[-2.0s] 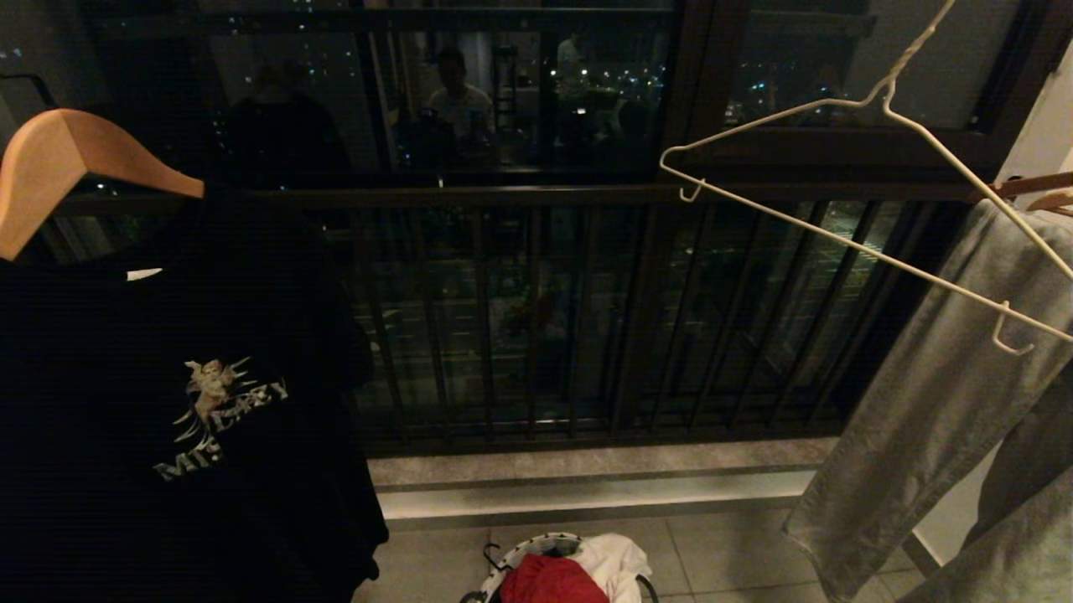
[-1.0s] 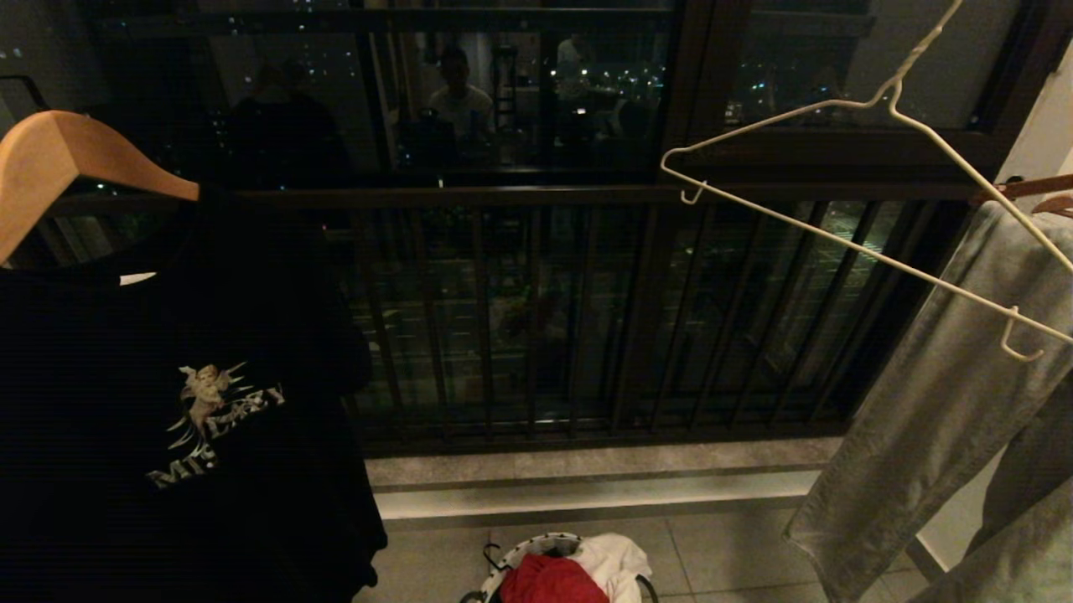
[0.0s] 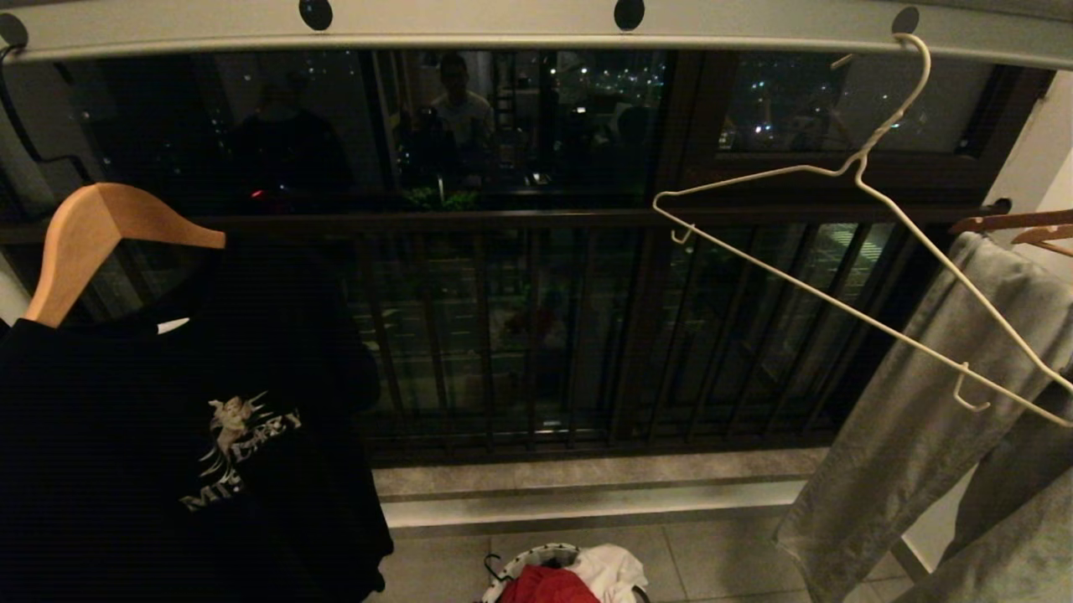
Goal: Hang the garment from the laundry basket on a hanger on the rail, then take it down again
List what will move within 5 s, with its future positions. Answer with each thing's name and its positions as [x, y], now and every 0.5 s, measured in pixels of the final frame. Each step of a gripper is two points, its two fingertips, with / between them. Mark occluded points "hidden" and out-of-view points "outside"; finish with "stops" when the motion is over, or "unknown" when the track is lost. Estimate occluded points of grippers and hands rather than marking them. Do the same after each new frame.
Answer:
robot's right gripper: outside outside outside outside outside outside outside [1012, 354]/[1050, 294] [938, 359]/[978, 297] [910, 371]/[951, 315] [900, 388]/[938, 332]

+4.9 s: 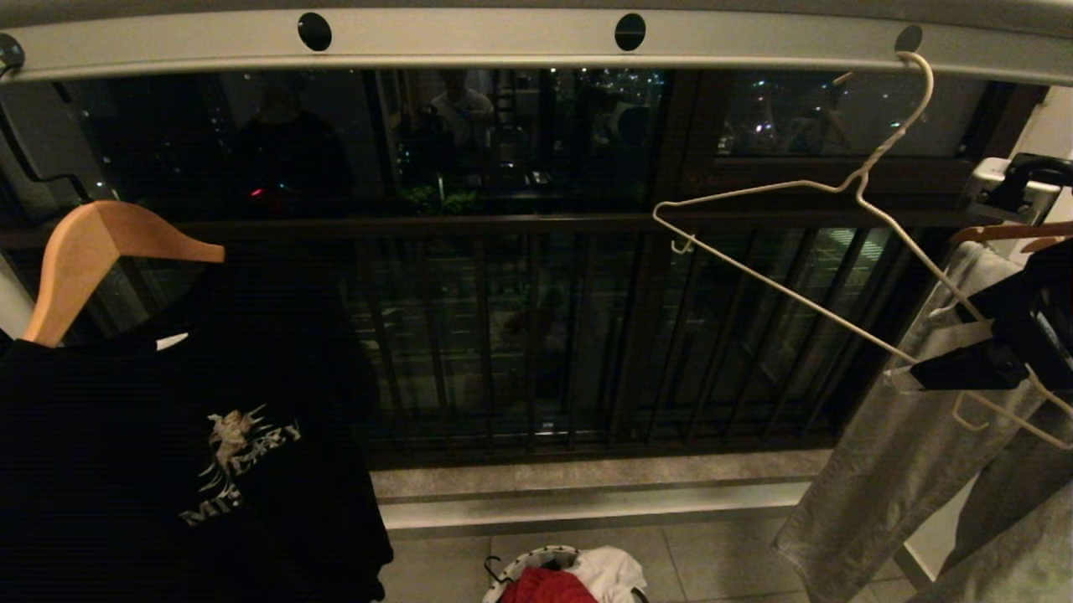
white wire hanger: [872, 260] [872, 258] [866, 257] [868, 258] [872, 258] [878, 260] [884, 261] [890, 262] [893, 263] [896, 263] [901, 265]
robot's right gripper: [902, 386]/[940, 329] [893, 394]/[930, 338] [889, 404]/[925, 348] [884, 408]/[921, 352] [898, 389]/[911, 367] [905, 382]/[910, 373] [910, 382]/[915, 372] [918, 385]/[923, 375] [922, 380]/[928, 370] [925, 378]/[930, 368] [934, 374]/[939, 364]

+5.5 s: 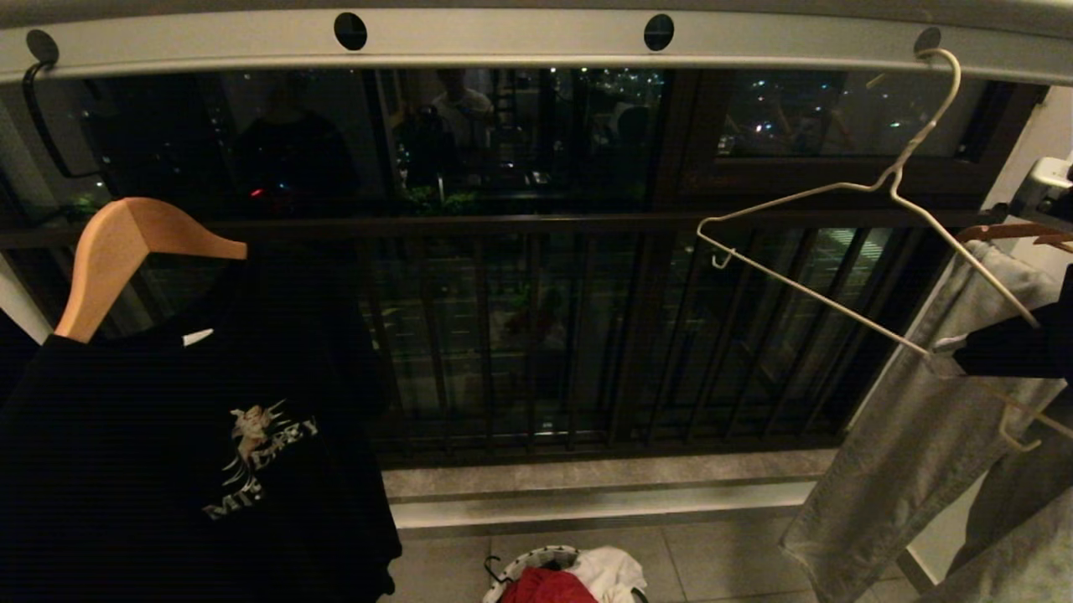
white wire hanger: [907, 266] [913, 266] [914, 265] [911, 256] [905, 256] [905, 248] [910, 245] [924, 240] [941, 234] [959, 278] [955, 339]
robot's right gripper: [942, 370]/[948, 360] [949, 363]/[954, 353] [950, 357]/[956, 347] [948, 350]/[954, 340] [933, 344]/[940, 333] [936, 344]/[943, 334] [944, 347]/[951, 336] [954, 331]/[962, 320] [980, 341]/[988, 328] [1025, 410]/[1031, 394] [1041, 489]/[1044, 469]

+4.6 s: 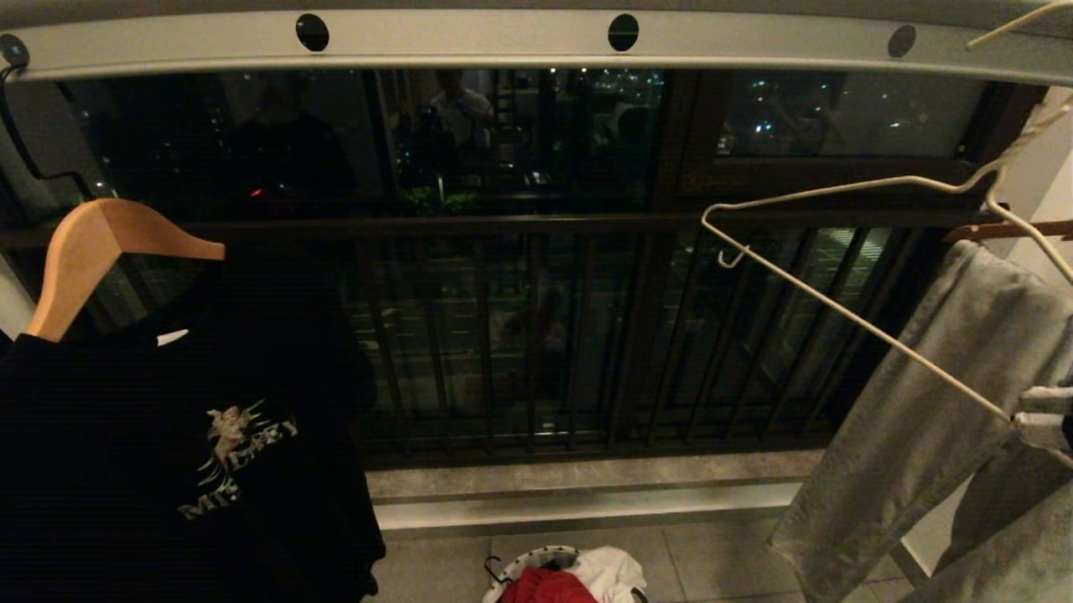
white wire hanger: [962, 290] [953, 351] [913, 401] [853, 419] [796, 411] [802, 399] [788, 383] [778, 383] [778, 382] [789, 365] [799, 363]
robot's right gripper: [1033, 430]/[1038, 413] [1040, 505]/[1041, 484] [1018, 573]/[1015, 548] [970, 598]/[963, 571] [882, 557]/[878, 534] [888, 549]/[883, 527] [872, 530]/[869, 508] [854, 523]/[852, 503] [854, 523]/[851, 503] [859, 503]/[857, 484] [868, 504]/[866, 484]

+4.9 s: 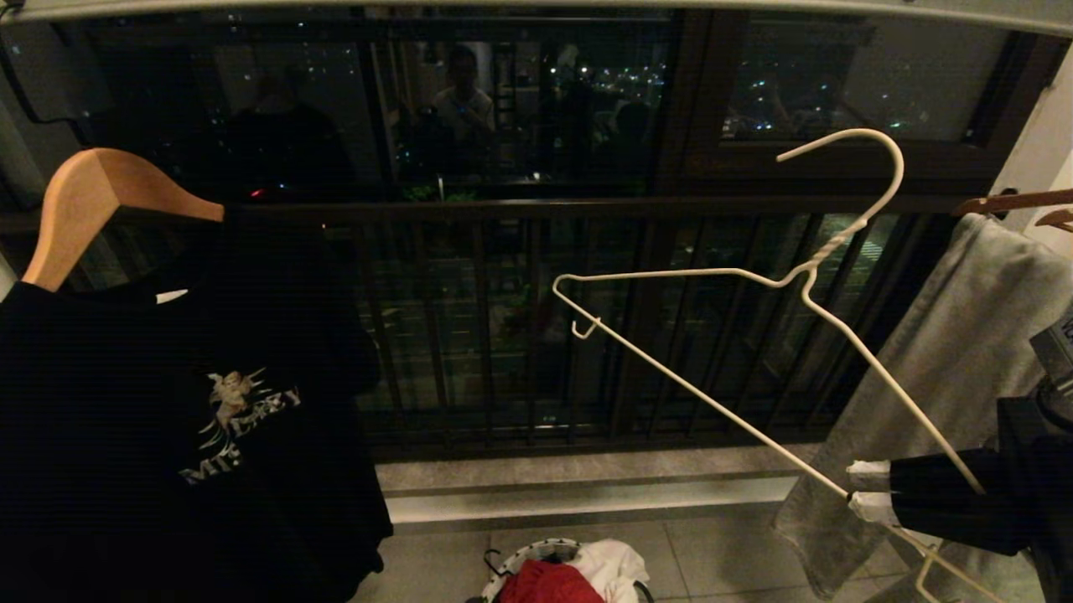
white wire hanger: [798, 363] [805, 363] [806, 348] [806, 347] [810, 348] [811, 350] [816, 347] [816, 349] stops

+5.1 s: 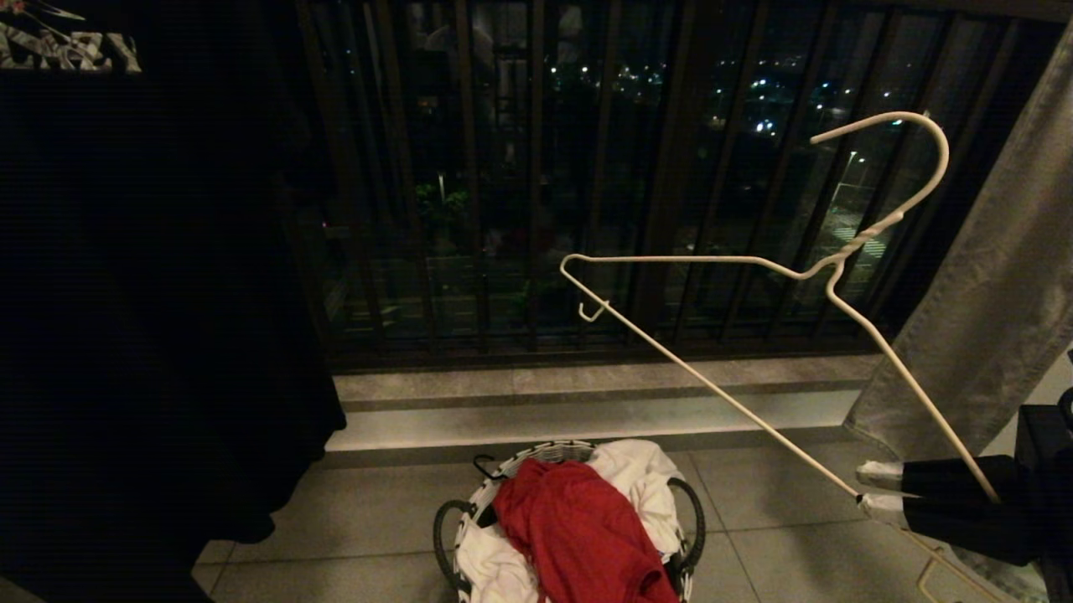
white wire hanger: [811, 355] [813, 353] [820, 347] [834, 337] [838, 325] [838, 325] [840, 323] [845, 320] [855, 313] [869, 302] [873, 299]
robot's right gripper: [876, 505]/[875, 484] [876, 502]/[875, 481] [882, 496]/[883, 476] [894, 493]/[894, 472] [895, 481]/[896, 461] [896, 482]/[897, 462] [896, 480]/[897, 460] [901, 480]/[902, 459] [909, 477]/[910, 457] [922, 471]/[924, 450] [924, 470]/[926, 449]

